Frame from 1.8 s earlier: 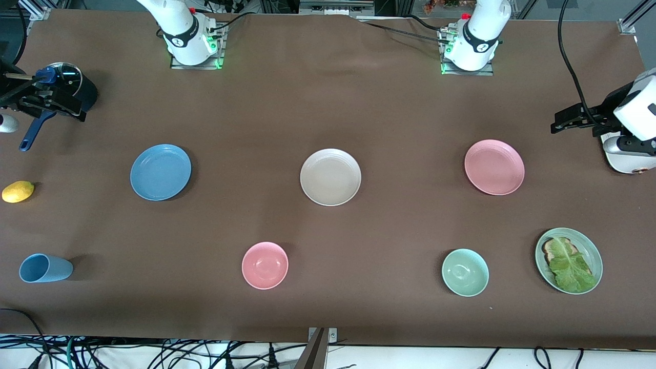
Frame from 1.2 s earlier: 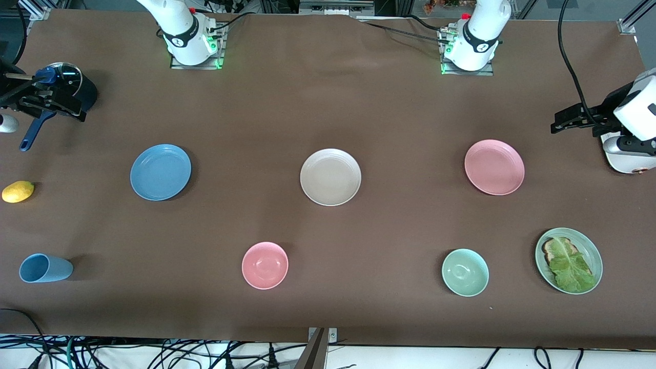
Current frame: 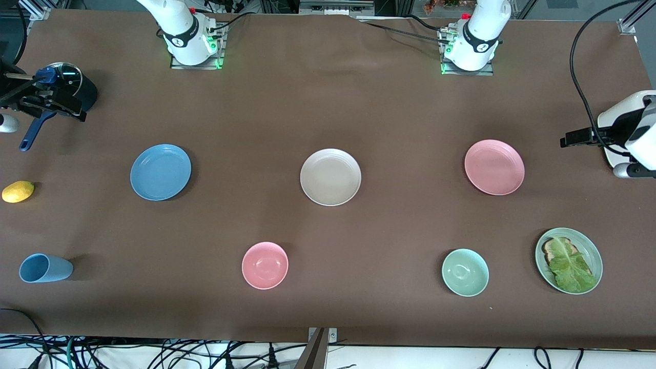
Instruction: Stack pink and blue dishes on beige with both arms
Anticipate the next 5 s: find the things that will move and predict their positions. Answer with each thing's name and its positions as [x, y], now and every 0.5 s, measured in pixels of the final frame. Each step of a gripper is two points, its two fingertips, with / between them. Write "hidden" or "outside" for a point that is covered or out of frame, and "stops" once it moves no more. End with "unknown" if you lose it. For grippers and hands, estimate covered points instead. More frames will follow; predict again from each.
robot's left gripper: [562, 142]/[597, 141] [563, 155]/[595, 155] [557, 172]/[585, 174] [542, 180]/[569, 181] [523, 182]/[548, 184] [521, 178]/[544, 182] [514, 169]/[537, 174] [511, 163]/[532, 168] [512, 166]/[530, 169] [511, 167]/[526, 170] [516, 169]/[519, 170]

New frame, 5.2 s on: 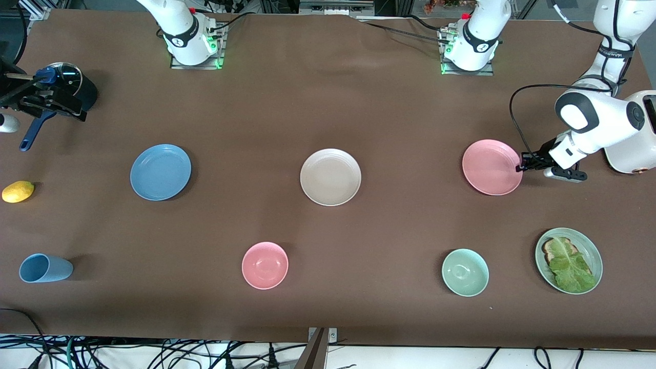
pink plate: [492, 167] [489, 169] [465, 175] [440, 181] [412, 181] [382, 179] [355, 179] [341, 179] [336, 177] stops
robot's left gripper: [518, 170]/[519, 170] [515, 170]/[516, 170] [502, 175]/[503, 175] [467, 179]/[468, 179] [441, 178]/[442, 178] [406, 171]/[407, 171] [382, 170]/[383, 170] [367, 168]/[368, 168] [360, 166]/[362, 165] stops

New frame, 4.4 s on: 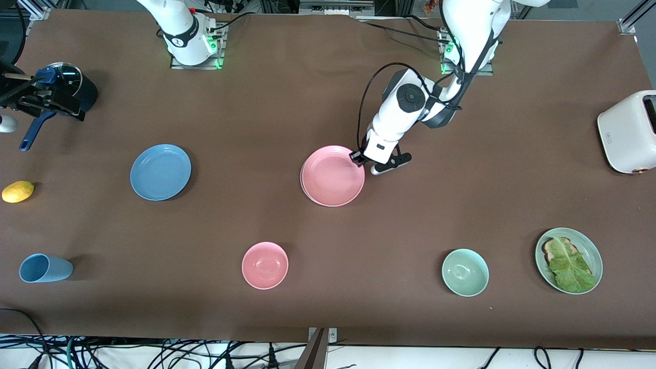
blue plate: [161, 172] [161, 172] [161, 172] [161, 172] [161, 172] [161, 172] [161, 173] [160, 175] [159, 177] [168, 179] [185, 181]
robot's left gripper: [358, 164]/[359, 164] [358, 165]/[360, 164] [355, 169]/[363, 166] [364, 176]/[387, 168] [411, 174]/[439, 171] [459, 177]/[489, 179] [515, 170]/[548, 175] [549, 157]/[584, 164] [556, 148]/[594, 152] [559, 138]/[601, 141] [573, 124]/[616, 127]
robot's right gripper: [41, 114]/[82, 118] [41, 114]/[82, 118] [41, 111]/[82, 115] [42, 112]/[82, 116] [56, 128]/[92, 133] [83, 144]/[111, 147] [114, 167]/[131, 168] [130, 171]/[137, 171] [135, 171]/[136, 172] [134, 174]/[135, 174] [138, 176]/[139, 176]

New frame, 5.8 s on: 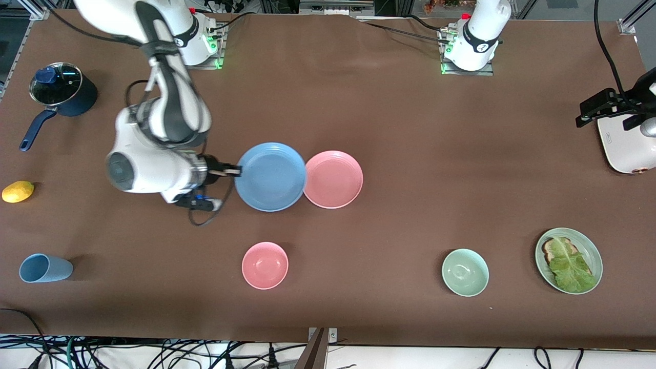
blue plate: [271, 176] [316, 178] [328, 177] stops
robot's left gripper: [578, 123]/[622, 125] [571, 125]/[614, 128] [568, 127]/[610, 131] stops
robot's right gripper: [237, 170]/[238, 170] [285, 172]/[286, 172] [297, 172]/[298, 172] [301, 171]/[302, 171] [298, 171]/[309, 171] [258, 176]/[287, 176] [183, 162]/[218, 165] [108, 146]/[144, 151] [73, 130]/[111, 134] [65, 122]/[104, 126] [59, 121]/[97, 126]

